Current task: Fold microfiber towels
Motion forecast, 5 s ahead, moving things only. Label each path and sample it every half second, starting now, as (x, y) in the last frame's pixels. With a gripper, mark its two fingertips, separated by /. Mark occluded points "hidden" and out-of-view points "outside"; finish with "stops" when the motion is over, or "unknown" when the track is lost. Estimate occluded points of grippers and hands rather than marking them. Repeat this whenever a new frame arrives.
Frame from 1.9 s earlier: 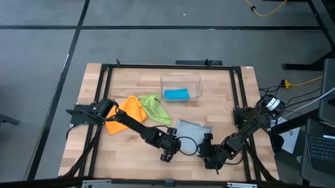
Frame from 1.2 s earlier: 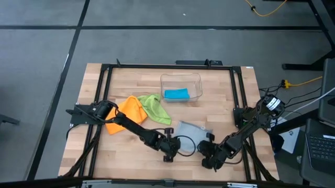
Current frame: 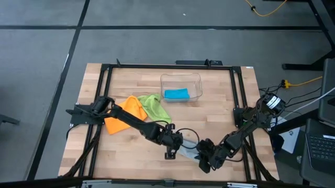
light grey-blue towel: (190, 149) (190, 149) (190, 148) (191, 146) (191, 146) (191, 146) (191, 146) (192, 144) stops
robot's left gripper: (178, 144)/(178, 144) (178, 137)/(178, 138) (177, 136)/(177, 139) (177, 136)/(177, 139) (177, 136)/(178, 139) (179, 136)/(179, 139) (180, 135)/(180, 139) (181, 134)/(181, 137) (169, 134)/(170, 137) (154, 125)/(155, 128) (148, 125)/(150, 128)
robot's right gripper: (195, 158)/(195, 157) (195, 157)/(195, 156) (195, 156)/(196, 154) (200, 147)/(202, 144) (205, 141)/(209, 136) (193, 156)/(194, 150) (195, 149)/(197, 144) (195, 149)/(197, 144) (194, 150)/(196, 145) (192, 155)/(194, 145) (192, 150)/(194, 142)

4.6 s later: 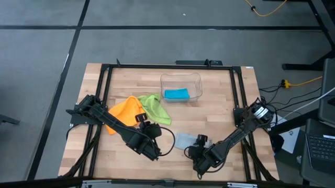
light grey-blue towel: (193, 143) (192, 142) (191, 140) (189, 131) (183, 106) (180, 86) (183, 78) (181, 92) (181, 96) stops
robot's left gripper: (153, 124)/(154, 127) (147, 126)/(149, 129) (145, 133)/(146, 136) stops
robot's right gripper: (192, 156)/(194, 145) (192, 148)/(194, 141) (192, 142)/(192, 141) (191, 134)/(191, 133) (183, 107)/(183, 106) (186, 81)/(186, 80) (183, 76)/(183, 75) (182, 92)/(182, 91) (182, 100)/(181, 96) (183, 98)/(182, 92) (190, 104)/(191, 98)

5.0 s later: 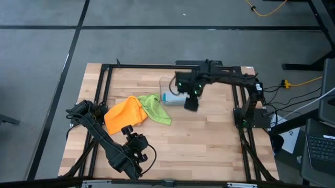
orange towel: (125, 115) (125, 115) (125, 115) (125, 115) (125, 115) (125, 115) (125, 115) (125, 115) (125, 115) (126, 115) (133, 125)
robot's left gripper: (142, 134)/(144, 137) (147, 135)/(149, 138) (154, 122)/(155, 126) (144, 122)/(146, 125) (145, 122)/(146, 125) (143, 125)/(144, 128) (134, 125)/(135, 128) (133, 121)/(134, 123) (137, 124)/(139, 127) (134, 118)/(136, 122) (144, 129)/(144, 129)
robot's right gripper: (190, 104)/(191, 98) (208, 135)/(207, 128) (202, 148)/(202, 141) (202, 145)/(202, 138) (202, 145)/(202, 138) (202, 145)/(202, 138) (202, 145)/(202, 139) (195, 141)/(195, 134) stops

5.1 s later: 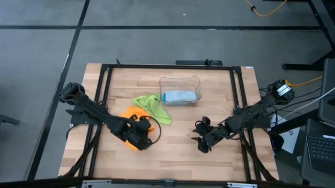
orange towel: (135, 127) (152, 137) (153, 137) (153, 137) (152, 137) (152, 137) (154, 137) (158, 135) (163, 133) (167, 130) (174, 128)
robot's left gripper: (149, 131)/(149, 131) (165, 134)/(165, 134) (167, 133)/(167, 133) (166, 138)/(166, 138) (166, 140)/(166, 140) (165, 139)/(165, 139) (165, 139)/(165, 139) (166, 136)/(167, 138) (170, 134)/(171, 137) (177, 137)/(178, 140) (180, 152)/(180, 155)
robot's right gripper: (192, 139)/(193, 132) (179, 136)/(181, 129) (168, 135)/(170, 128) (168, 130)/(172, 124) (168, 134)/(171, 127) (170, 133)/(172, 129) (173, 135)/(173, 135) (170, 131)/(170, 130) (170, 120)/(170, 120) (169, 117)/(169, 117) (175, 105)/(175, 105)

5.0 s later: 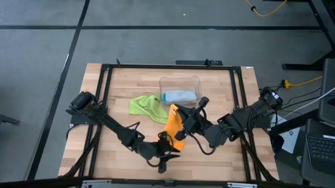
orange towel: (174, 128) (175, 120) (177, 136) (174, 132) (171, 128) (170, 126) (170, 126) (170, 124) (172, 121) (173, 121) (173, 133)
robot's left gripper: (180, 152)/(180, 155) (179, 137)/(180, 140) (173, 129)/(174, 131) (172, 157)/(172, 160) (179, 141)/(179, 144) (175, 129)/(176, 131) (179, 126)/(180, 129) (178, 127)/(179, 129) (177, 127)/(178, 130) (178, 131)/(178, 131) (168, 140)/(168, 140)
robot's right gripper: (175, 105)/(175, 105) (178, 104)/(178, 104) (186, 125)/(186, 125) (179, 111)/(179, 111) (174, 114)/(174, 114) (174, 120)/(174, 120) (173, 121)/(173, 121) (170, 115)/(170, 115) (173, 108)/(173, 108) (173, 108)/(173, 108) (185, 115)/(185, 115)

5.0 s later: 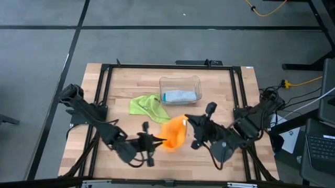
orange towel: (173, 133) (176, 137) (176, 134) (176, 130) (176, 129) (174, 124) (172, 118) (169, 113) (167, 120) (168, 139) (168, 152)
robot's left gripper: (168, 140)/(168, 140) (162, 125)/(162, 125) (160, 118)/(160, 118) (156, 115)/(156, 115) (156, 116)/(156, 116) (156, 116)/(156, 116) (155, 111)/(155, 111) (147, 95)/(147, 95) (149, 120)/(149, 120) (154, 163)/(154, 163) (150, 184)/(150, 184)
robot's right gripper: (185, 115)/(185, 115) (203, 130)/(203, 129) (203, 127)/(203, 127) (202, 125)/(202, 125) (202, 125)/(202, 125) (203, 125)/(203, 125) (200, 118)/(200, 118) (197, 96)/(197, 96) (200, 121)/(200, 121) (198, 160)/(198, 160) (199, 174)/(199, 174)

